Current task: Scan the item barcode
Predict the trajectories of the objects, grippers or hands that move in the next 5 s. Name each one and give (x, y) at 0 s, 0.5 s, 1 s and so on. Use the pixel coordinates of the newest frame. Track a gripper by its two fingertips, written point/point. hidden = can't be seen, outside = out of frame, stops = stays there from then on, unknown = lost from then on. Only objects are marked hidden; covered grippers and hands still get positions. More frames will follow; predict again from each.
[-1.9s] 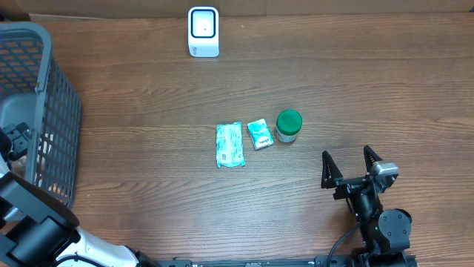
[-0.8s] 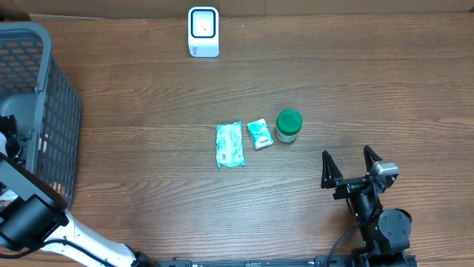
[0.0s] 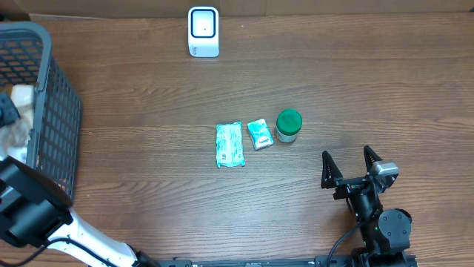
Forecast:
beige and brown snack pouch: (15, 125) (25, 132) (27, 133) (27, 133) (27, 133) (27, 133) (27, 133) (27, 133) (27, 133) (25, 130) (20, 122)
robot's left gripper: (3, 121)/(9, 118) outside outside/(9, 120) outside/(28, 135) (4, 155)/(36, 142) (6, 155)/(38, 144) (4, 147)/(36, 136) (9, 132)/(42, 124) (23, 137)/(49, 131) (33, 131)/(35, 131) (5, 110)/(5, 110)

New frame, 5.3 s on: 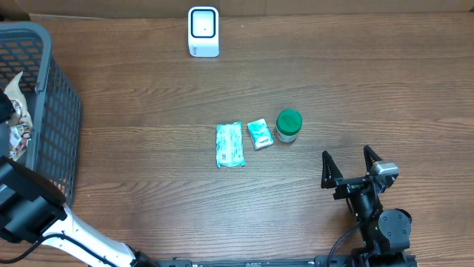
beige and brown snack pouch: (18, 117) (26, 121) (33, 126) (39, 130) (39, 129) (41, 128) (7, 90) (41, 56) (158, 77) (184, 113) (193, 128)
robot's left gripper: (10, 112)/(10, 112) (9, 110)/(9, 110) outside/(21, 109) (7, 152)/(32, 138) (25, 143)/(39, 135) (37, 137)/(37, 137) outside outside (133, 70)/(133, 70) (179, 111)/(179, 111) (172, 118)/(194, 107)

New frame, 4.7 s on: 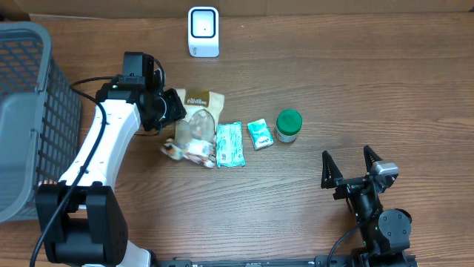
small orange packet: (53, 187) (53, 187) (53, 187) (53, 187) (53, 187) (53, 187) (50, 186) (10, 130) (93, 97) (125, 131) (144, 151)
robot's left gripper: (174, 117)/(185, 111) (166, 105)/(196, 94) (39, 68)/(79, 47) outside/(9, 117) (37, 185)/(48, 162) (49, 197)/(56, 184) (47, 185)/(47, 184) outside (92, 96)/(94, 95) (129, 124)/(131, 124) (144, 143)/(145, 142)

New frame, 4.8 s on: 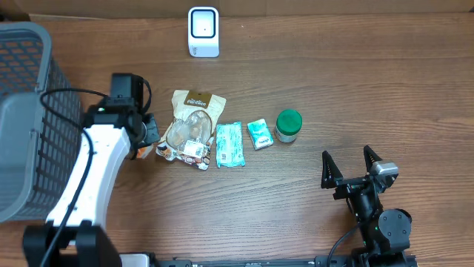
robot's left gripper: (139, 137)/(140, 137) (146, 146)/(151, 145) (150, 143)/(166, 139) (143, 116)/(160, 112) (106, 81)/(144, 75) (71, 81)/(114, 73) stops
robot's right gripper: (326, 154)/(363, 148) (326, 154)/(363, 148) (326, 154)/(363, 148) (326, 154)/(363, 148) (326, 154)/(363, 148) (326, 154)/(363, 148) (320, 158)/(355, 149) (326, 136)/(365, 129) (311, 93)/(348, 89) (278, 105)/(310, 97) (274, 108)/(306, 119)

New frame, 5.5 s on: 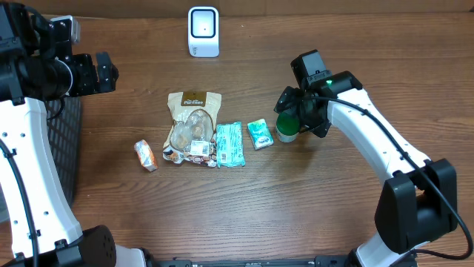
robot's right gripper: (281, 111)/(310, 127) (279, 113)/(307, 128) (280, 118)/(305, 129) (281, 124)/(301, 126) (281, 126)/(296, 113) (278, 130)/(294, 108) (276, 106)/(308, 101) (280, 112)/(309, 119) (282, 114)/(307, 121) (285, 117)/(303, 121) (282, 110)/(297, 102)

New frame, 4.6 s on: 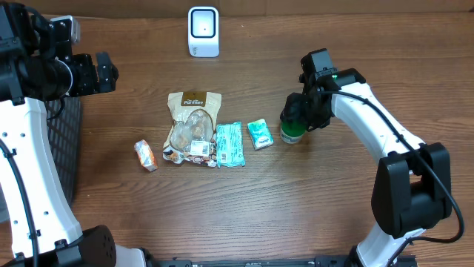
white jar with green lid: (293, 127) (289, 117) (286, 114) (284, 119) (283, 122) (282, 122) (282, 122) (282, 122) (274, 111) (264, 97) (253, 83)
robot's right gripper: (286, 118)/(303, 121) (281, 114)/(294, 104) (279, 116)/(289, 103) (276, 123)/(287, 112) (268, 120)/(291, 103) (272, 109)/(302, 94) (271, 118)/(299, 105) (273, 122)/(299, 108) (274, 124)/(295, 112) (277, 126)/(294, 118) (251, 86)/(267, 83)

